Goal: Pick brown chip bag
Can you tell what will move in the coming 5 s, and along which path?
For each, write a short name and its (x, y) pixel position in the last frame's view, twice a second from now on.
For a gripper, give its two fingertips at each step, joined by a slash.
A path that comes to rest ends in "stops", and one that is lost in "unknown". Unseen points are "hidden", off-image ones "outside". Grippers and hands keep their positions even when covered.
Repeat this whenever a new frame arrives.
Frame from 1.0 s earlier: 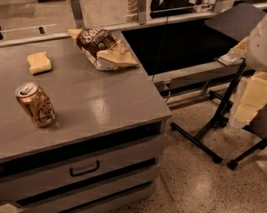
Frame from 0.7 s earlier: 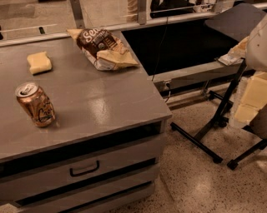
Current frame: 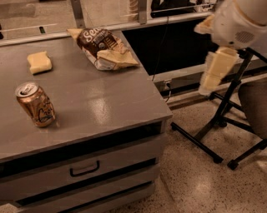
robot gripper: (204, 92)/(195, 29) (180, 83)/(170, 22) (157, 74)/(144, 15) (135, 69)/(123, 13) (117, 72)/(112, 19) (108, 75)/(104, 26) (106, 77)/(106, 34) (106, 78)/(105, 41) (106, 71)/(103, 54) (105, 66)/(103, 54) (107, 62)/(106, 52)

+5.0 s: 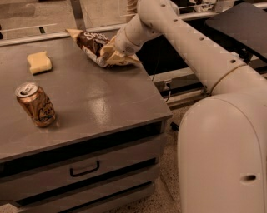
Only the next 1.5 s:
brown chip bag: (104, 50) (114, 42) (120, 30) (123, 22)
robot gripper: (107, 62)/(106, 52) (119, 52)/(116, 42) (125, 40)/(123, 29) (128, 31)/(126, 20)

